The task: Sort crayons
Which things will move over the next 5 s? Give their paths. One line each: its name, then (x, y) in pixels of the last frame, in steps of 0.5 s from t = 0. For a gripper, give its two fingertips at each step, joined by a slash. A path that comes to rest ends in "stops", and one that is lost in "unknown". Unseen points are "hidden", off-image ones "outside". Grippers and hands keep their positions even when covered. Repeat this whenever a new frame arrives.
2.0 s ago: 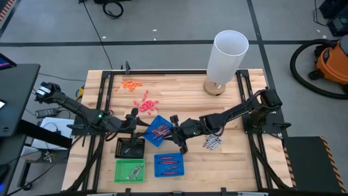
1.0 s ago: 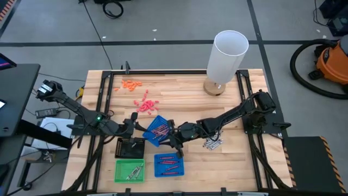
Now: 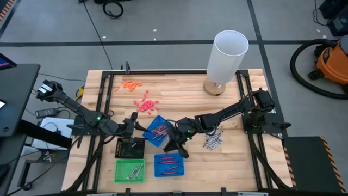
red crayon: (163, 152) (169, 159) (166, 165) stops
robot's left gripper: (150, 132)/(149, 139) (151, 132)/(150, 139) (156, 126)/(156, 133) (160, 128)/(159, 134) (162, 130)/(160, 135) (162, 132)/(161, 134) (160, 132)/(160, 132) (158, 129)/(158, 130) (158, 127)/(159, 131) (158, 120)/(158, 124) (155, 124)/(155, 129)
robot's right gripper: (164, 152)/(164, 151) (172, 159)/(171, 157) (176, 155)/(175, 151) (184, 147)/(183, 142) (184, 148)/(183, 144) (184, 147)/(183, 143) (186, 147)/(184, 143) (186, 147)/(184, 143) (190, 146)/(188, 141) (207, 135)/(206, 131) (211, 133)/(210, 129)

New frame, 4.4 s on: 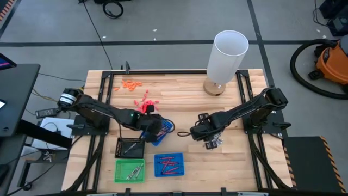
red crayon: hidden hidden hidden hidden (208, 138) (208, 138) (207, 136) (200, 131) (198, 132) (188, 135) (178, 138)
robot's left gripper: (158, 120)/(158, 125) (156, 123)/(156, 128) (151, 122)/(151, 126) (147, 117)/(148, 122) (145, 114)/(146, 119) (145, 114)/(146, 119) (145, 116)/(146, 121) (146, 118)/(147, 123) (146, 118)/(147, 123) (146, 118)/(147, 123) (147, 122)/(148, 127)
robot's right gripper: (204, 136)/(202, 132) (211, 133)/(210, 129) (214, 131)/(212, 127) (220, 126)/(218, 122) (221, 125)/(220, 122) (219, 126)/(218, 123) (219, 125)/(219, 125) (217, 121)/(217, 121) (206, 120)/(206, 119) (195, 126)/(195, 125) (183, 140)/(183, 139)

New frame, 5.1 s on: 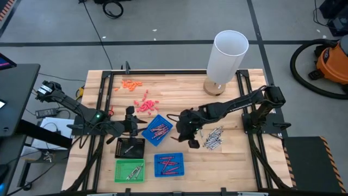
red crayon: (176, 139) (175, 149) (173, 160) (173, 166) (172, 169) (172, 171) stops
gray crayon: (202, 132) hidden hidden hidden hidden hidden hidden hidden hidden (160, 139) (160, 139)
robot's left gripper: (148, 122)/(148, 128) (148, 124)/(148, 129) (148, 124)/(148, 129) (148, 124)/(148, 129) (148, 124)/(148, 129) (148, 124)/(148, 129) (148, 124)/(148, 129) (148, 124)/(148, 129) (148, 127)/(148, 132) (149, 136)/(148, 142) (158, 136)/(158, 141)
robot's right gripper: (180, 142)/(179, 141) (175, 153)/(175, 152) (174, 163)/(174, 162) (180, 154)/(180, 149) (198, 134)/(199, 130) (202, 134)/(204, 131) (203, 134)/(205, 131) (203, 132)/(203, 132) (183, 134)/(183, 133) (165, 141)/(164, 141) (162, 140)/(162, 139)

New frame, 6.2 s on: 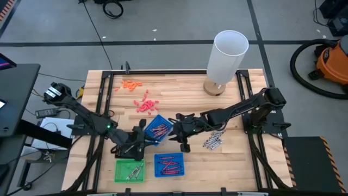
gray crayon: (158, 142) (146, 148) hidden hidden hidden (129, 166) stops
robot's left gripper: (159, 141)/(159, 142) (145, 150)/(145, 151) (135, 164)/(135, 165) (128, 168)/(128, 171) (130, 165)/(130, 170) (143, 146)/(142, 151) (151, 124)/(150, 129) (153, 124)/(152, 128) (152, 122)/(151, 126) (148, 113)/(149, 118) (149, 110)/(150, 115)
robot's right gripper: (169, 140)/(168, 136) (179, 139)/(179, 135) (179, 140)/(179, 136) (178, 139)/(177, 136) (179, 137)/(179, 133) (185, 131)/(185, 127) (196, 121)/(195, 118) (198, 123)/(198, 118) (208, 122)/(207, 116) (216, 122)/(215, 116) (223, 123)/(222, 117)

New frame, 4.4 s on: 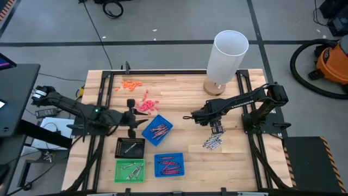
robot's right gripper: (214, 122)/(213, 116) (223, 122)/(222, 116) (225, 123)/(224, 118) (219, 128)/(218, 123) (214, 124)/(213, 119) (212, 121)/(212, 116) (211, 123)/(210, 118) (212, 123)/(211, 119) (210, 123)/(209, 120) (199, 119)/(199, 119) (175, 110)/(175, 109)

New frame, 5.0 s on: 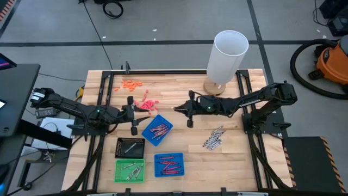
white crayon: (173, 108) (169, 109) (168, 110) (168, 111) (167, 113) (163, 117) hidden hidden (128, 174) stops
robot's left gripper: (150, 111)/(150, 116) (158, 110)/(159, 118) (168, 108)/(170, 116) (175, 110)/(176, 115) (175, 113)/(175, 113) (170, 116)/(170, 116) (148, 147)/(148, 148) (131, 167)/(131, 168) (129, 171)/(129, 172) (129, 170)/(129, 171) (138, 161)/(138, 162)
robot's right gripper: (175, 110)/(175, 109) (168, 110)/(168, 109) (168, 111)/(168, 111) (168, 112)/(168, 111) (167, 114)/(168, 111) (169, 116)/(169, 108) (173, 114)/(173, 106) (173, 113)/(174, 106) (173, 114)/(174, 106) (174, 114)/(174, 107) (177, 114)/(178, 107)

